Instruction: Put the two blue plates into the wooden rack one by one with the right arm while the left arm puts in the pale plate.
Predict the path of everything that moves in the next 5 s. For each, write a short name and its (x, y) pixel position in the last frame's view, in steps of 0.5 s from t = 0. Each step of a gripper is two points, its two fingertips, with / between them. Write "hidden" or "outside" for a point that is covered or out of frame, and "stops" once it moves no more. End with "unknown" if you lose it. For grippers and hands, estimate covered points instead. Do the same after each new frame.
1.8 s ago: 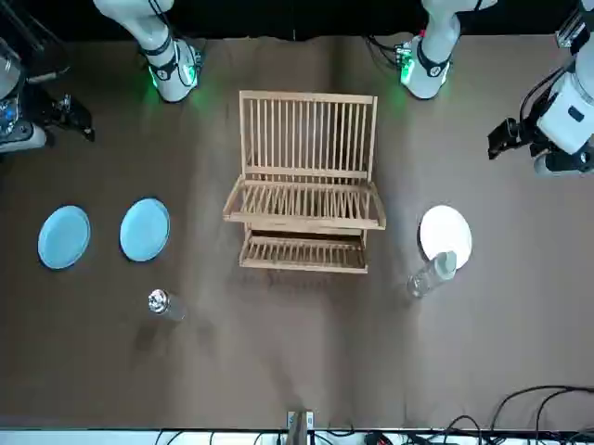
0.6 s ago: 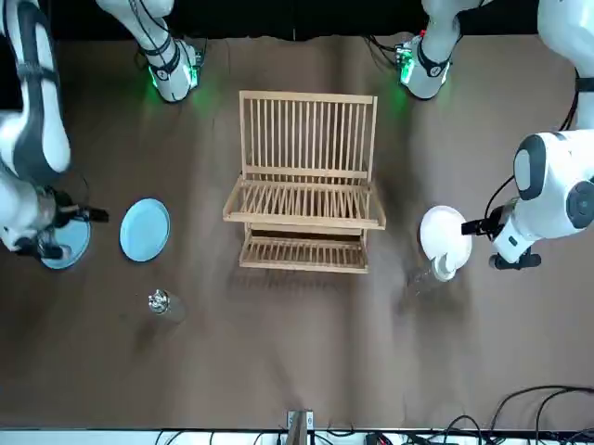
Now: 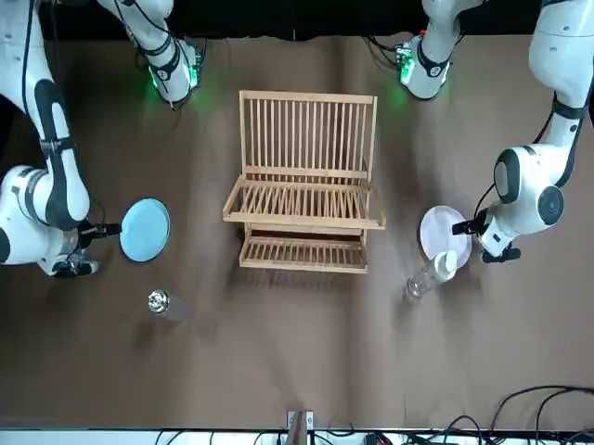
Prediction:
blue plate: (145, 230) (145, 230) (145, 230) (147, 230) (150, 201) (171, 168) (198, 136) (228, 116) (258, 123) (264, 132) (260, 145)
pale pink plate: (445, 238) (443, 238) (442, 238) (441, 204) (421, 149) (394, 133) (368, 130) (346, 135) (339, 149) stops
left gripper: (121, 227)/(117, 233) (126, 231)/(123, 237) (129, 232)/(126, 237) (128, 232)/(127, 236) (128, 207)/(127, 210) (147, 168)/(146, 172) (173, 127)/(172, 131) (204, 100)/(203, 104) (237, 102)/(236, 106) (246, 108)/(244, 118) (245, 112)/(236, 141)
right gripper: (452, 229)/(459, 232) (459, 228)/(463, 232) (461, 228)/(463, 231) (466, 200)/(467, 203) (449, 143)/(450, 147) (423, 124)/(423, 132) (395, 121)/(393, 135) (379, 127)/(376, 148) (397, 149)/(398, 172) (443, 161)/(448, 163) (469, 164)/(470, 156)

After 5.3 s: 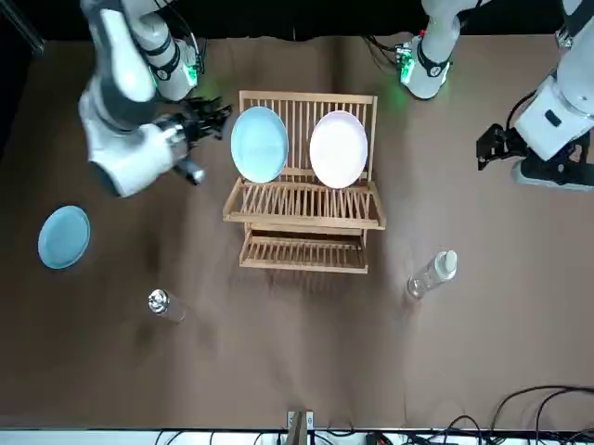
blue plate: (64, 237) (64, 237) (64, 237) (64, 237) (64, 237) (65, 238) (74, 238) (95, 225) (102, 172) (121, 119) (172, 97)
left gripper: (232, 108)/(221, 137) (169, 149)/(162, 161) (111, 187)/(105, 195) (57, 223)/(53, 228) (56, 231)/(53, 227) (52, 234)/(50, 230) (55, 237)/(53, 234) (74, 227)/(73, 225) (80, 178)/(78, 180) (95, 124)/(94, 128) (144, 94)/(143, 98)
right gripper: (479, 170)/(481, 162) (486, 173)/(488, 166) (488, 166)/(490, 159) (490, 159)/(492, 152) (489, 159)/(491, 153) stops

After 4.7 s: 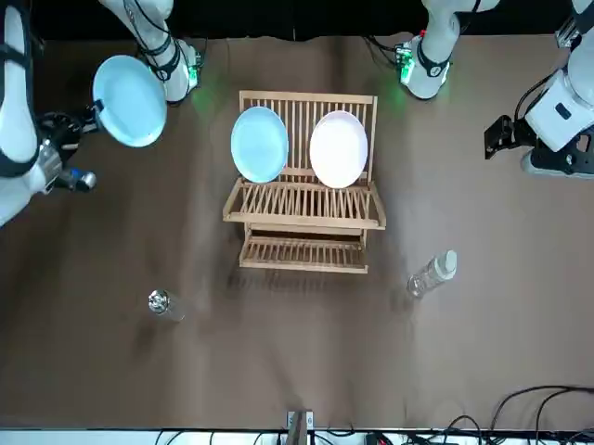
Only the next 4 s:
blue plate: (130, 101) (193, 95) (240, 114) (253, 126) (258, 136) (259, 143) (260, 149) stops
left gripper: (103, 105)/(102, 108) (165, 89)/(164, 93) (214, 103)/(213, 106) (227, 113)/(227, 117) (234, 122)/(232, 128) (234, 126)/(231, 144) (223, 137)/(216, 162) (175, 163)/(167, 178) (136, 175)/(131, 181)

